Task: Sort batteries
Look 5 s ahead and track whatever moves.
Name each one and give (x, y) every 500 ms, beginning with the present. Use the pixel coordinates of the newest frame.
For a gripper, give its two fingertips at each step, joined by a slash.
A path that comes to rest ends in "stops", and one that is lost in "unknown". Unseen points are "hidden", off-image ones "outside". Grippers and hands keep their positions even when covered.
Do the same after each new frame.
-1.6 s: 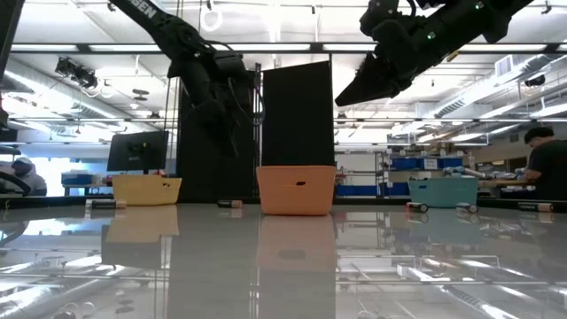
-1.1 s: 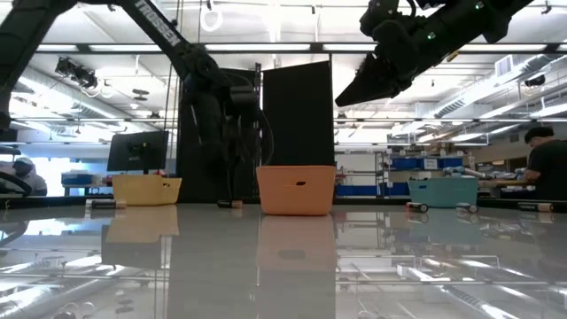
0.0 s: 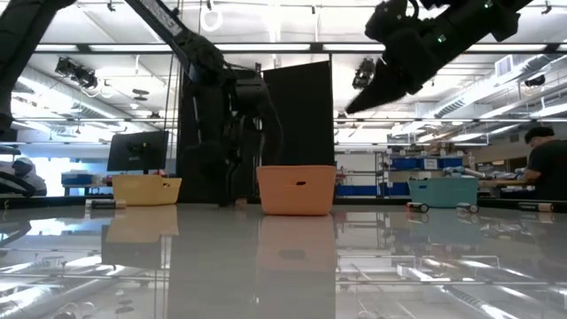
black and copper battery: (234, 203) (258, 129) (280, 66) (293, 49) (310, 48) (309, 37) (331, 52) (385, 107) (422, 147) hidden hidden
robot's left gripper: (225, 202)/(224, 203) (262, 145)/(262, 144) (283, 68)/(282, 64) (295, 56)/(295, 52) (314, 55)/(314, 51) (316, 56)/(316, 49) (312, 90)/(313, 82) (308, 101)/(310, 96) stops
robot's right gripper: (347, 112)/(347, 112) (345, 116)/(345, 117) (311, 62)/(312, 66) (302, 28)/(305, 41) (302, 25)/(304, 34) (301, 28)/(302, 33) (305, 31)/(307, 33) (387, 121)/(391, 120) (421, 168)/(424, 166) (426, 200)/(431, 198) (438, 179)/(445, 174)

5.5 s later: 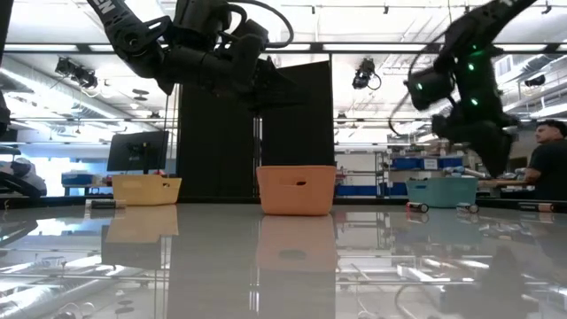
black and copper battery: (535, 207) (535, 207) (536, 207) (532, 206) (513, 203) (461, 167) hidden hidden hidden hidden hidden
teal basket: (442, 192) (442, 192) (443, 191) (447, 191) (454, 192) (454, 192) (454, 192) (446, 192) stops
robot's right gripper: (497, 178)/(502, 175) (522, 199)/(528, 195) (534, 210)/(539, 206) (528, 212)/(531, 211) (507, 205)/(508, 204) (448, 161)/(451, 161) (450, 189)/(454, 188) (429, 200)/(433, 199) (424, 187)/(429, 185) (430, 167)/(433, 166) (466, 182)/(466, 182)

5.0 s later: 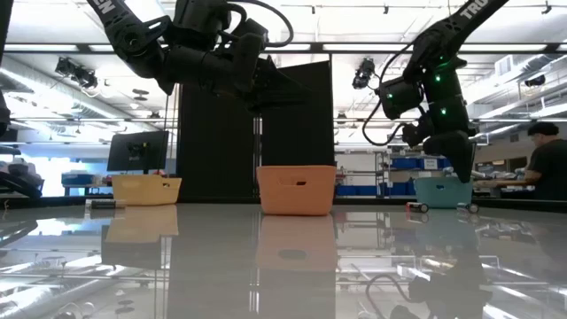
silver and black battery: (467, 208) (467, 208) (467, 208) (467, 208) (468, 208) (439, 181) hidden hidden hidden hidden hidden
robot's left gripper: (308, 99)/(310, 94) (308, 99)/(310, 94) (305, 107)/(307, 104) (287, 104)/(287, 103) (274, 110)/(274, 109) (271, 93)/(271, 93) (246, 84)/(246, 84) (205, 123)/(205, 122) (175, 147)/(175, 147) (133, 168)/(132, 168) (121, 181)/(125, 181)
robot's right gripper: (466, 182)/(466, 182) (475, 178)/(476, 177) (441, 155)/(442, 155) (421, 173)/(424, 174) (461, 207)/(476, 205) (465, 204)/(468, 202) (338, 130)/(340, 131) (301, 172)/(303, 172) (305, 183)/(308, 182) (310, 134)/(310, 134) (310, 142)/(310, 142)

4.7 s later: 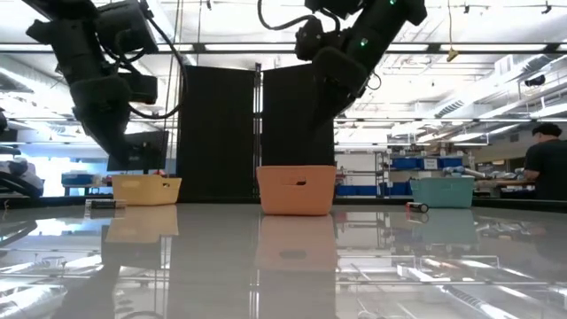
black and copper battery: (109, 204) (109, 204) (143, 179) (200, 138) (257, 98) (281, 58) (296, 26) (303, 23) (307, 22) (307, 21) (331, 41)
robot's left gripper: (125, 165)/(125, 164) (118, 193)/(123, 195) (109, 207)/(113, 211) (118, 204)/(118, 204) (250, 126)/(250, 124) (281, 28)/(280, 24) (302, 21)/(301, 16) (308, 19)/(307, 15) stops
robot's right gripper: (308, 133)/(309, 133) (309, 141)/(309, 141) (309, 140)/(309, 140) (329, 122)/(329, 122) (329, 113)/(329, 113) (300, 50)/(302, 54) (298, 30)/(301, 40) (299, 32)/(302, 41) (299, 32)/(301, 36) (299, 25)/(302, 34) (299, 27)/(301, 32)

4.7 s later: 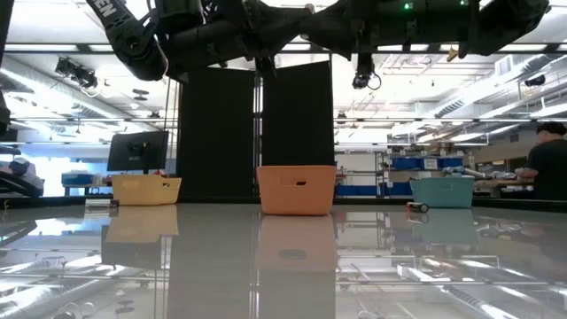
black and copper battery: (307, 20) (346, 55) (385, 91) (408, 112) hidden hidden hidden hidden hidden hidden hidden
red and black battery: (417, 207) (417, 207) (417, 207) (417, 207) (417, 207) (417, 207) (417, 207) (417, 207) (416, 207) (399, 207) (382, 206)
robot's left gripper: (310, 18)/(309, 14) (311, 21)/(310, 14) (299, 26)/(299, 18) (264, 76)/(264, 71) (237, 114)/(237, 110) (238, 112)/(238, 109) (242, 116)/(243, 113) (238, 114)/(238, 112) (240, 106)/(240, 104) (243, 95)/(243, 94) (243, 95)/(243, 94)
robot's right gripper: (299, 25)/(301, 34) (300, 30)/(301, 34) (352, 51)/(355, 53) (419, 145)/(423, 145) (438, 194)/(443, 193) (439, 188)/(449, 186) (408, 159)/(418, 162) (417, 197)/(429, 197) (426, 214)/(428, 214) (412, 189)/(415, 189) (379, 191)/(397, 195)

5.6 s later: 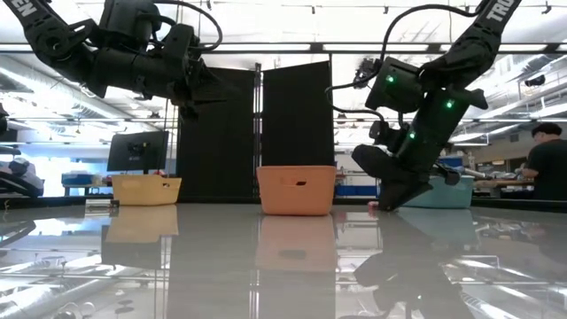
red and black battery: (379, 206) (356, 171) (321, 79) (300, 24) hidden hidden hidden hidden (197, 74) (185, 114) (171, 164)
robot's left gripper: (243, 96)/(243, 95) (244, 87)/(244, 86) (243, 32)/(241, 25) (247, 1)/outside outside outside outside outside (220, 42)/(220, 41) (171, 140)/(173, 141) (158, 180)/(160, 181)
robot's right gripper: (381, 210)/(388, 210) (360, 175)/(363, 176) (308, 58)/(310, 62) (302, 7)/(303, 11) outside outside outside (307, 12)/(316, 23) (311, 46)/(319, 51) (316, 71)/(317, 71) (318, 81)/(318, 81)

